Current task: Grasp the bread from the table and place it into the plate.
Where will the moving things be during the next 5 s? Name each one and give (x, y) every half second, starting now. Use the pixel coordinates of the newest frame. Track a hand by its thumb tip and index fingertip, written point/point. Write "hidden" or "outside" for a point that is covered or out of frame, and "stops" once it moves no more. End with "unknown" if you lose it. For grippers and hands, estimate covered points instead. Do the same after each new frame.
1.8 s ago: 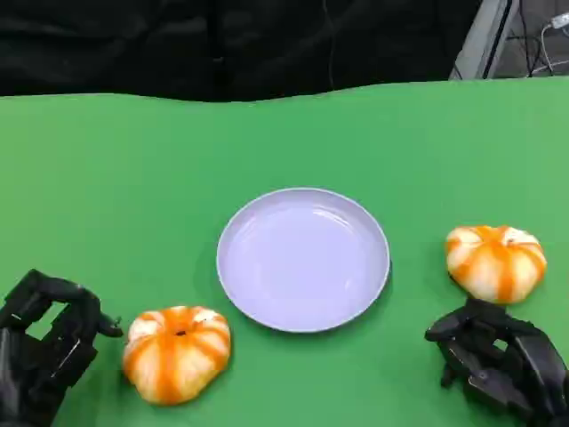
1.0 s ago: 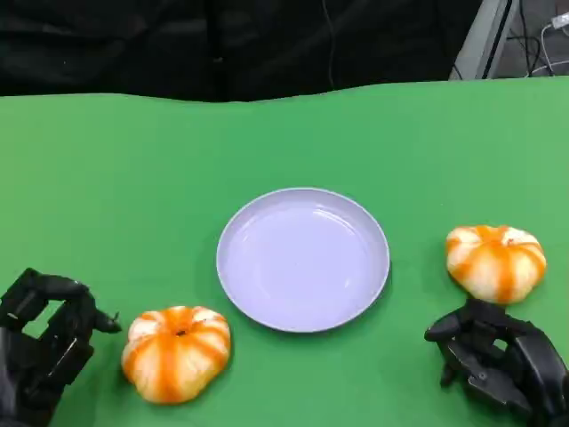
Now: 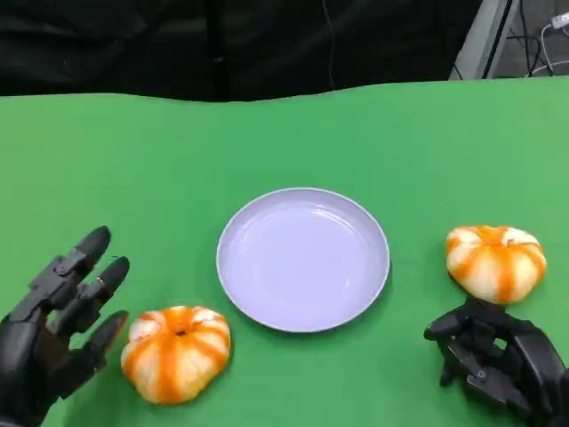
orange and white striped bread: (176, 354) (176, 354) (176, 354) (176, 354) (176, 354) (175, 354) (169, 347) (160, 327) (156, 298) (161, 266) (199, 241)
left robot hand: (125, 313)/(107, 229) (188, 368)/(188, 263) (199, 390)/(206, 296) (208, 406)/(221, 321) (197, 398)/(220, 318) (185, 388)/(218, 318) (184, 376)/(212, 318) (184, 356)/(203, 313) (183, 333)/(199, 302) (189, 309)/(203, 286) (224, 290)/(239, 266)

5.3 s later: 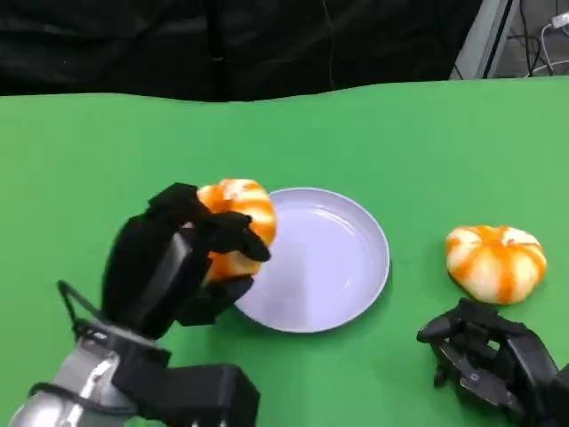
orange and white striped bread: (228, 230) (258, 238) (288, 246) (288, 243) (288, 243) (288, 247) (290, 253) (290, 259) stops
left robot hand: (252, 280)/(268, 257) (278, 289)/(293, 264) (304, 297)/(318, 270) (303, 289)/(320, 261) (298, 283)/(324, 249) (294, 280)/(330, 237) (303, 280)/(336, 232) (320, 281)/(342, 225) (317, 280)/(339, 223) (315, 274)/(336, 216) (305, 254)/(330, 193)
right robot hand: (435, 343)/(419, 337) (431, 343)/(414, 336) (427, 342)/(410, 335) stops

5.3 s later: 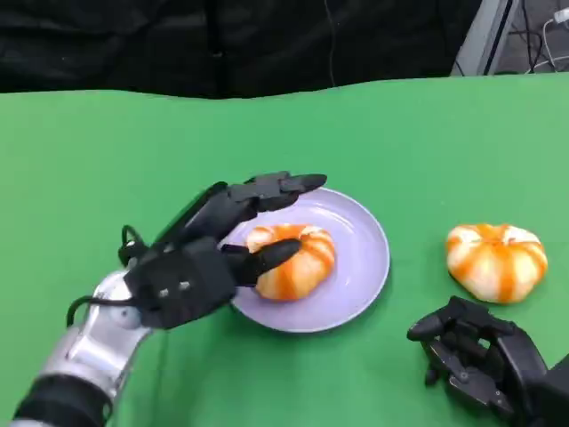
left robot hand: (299, 243)/(325, 179) (225, 237)/(260, 165) (157, 254)/(188, 183) (98, 299)/(127, 232) (85, 324)/(101, 263) (92, 329)/(99, 271) (92, 329)/(99, 270) (96, 325)/(109, 280) (93, 324)/(112, 302) (91, 326)/(95, 327) (93, 326)/(97, 327)

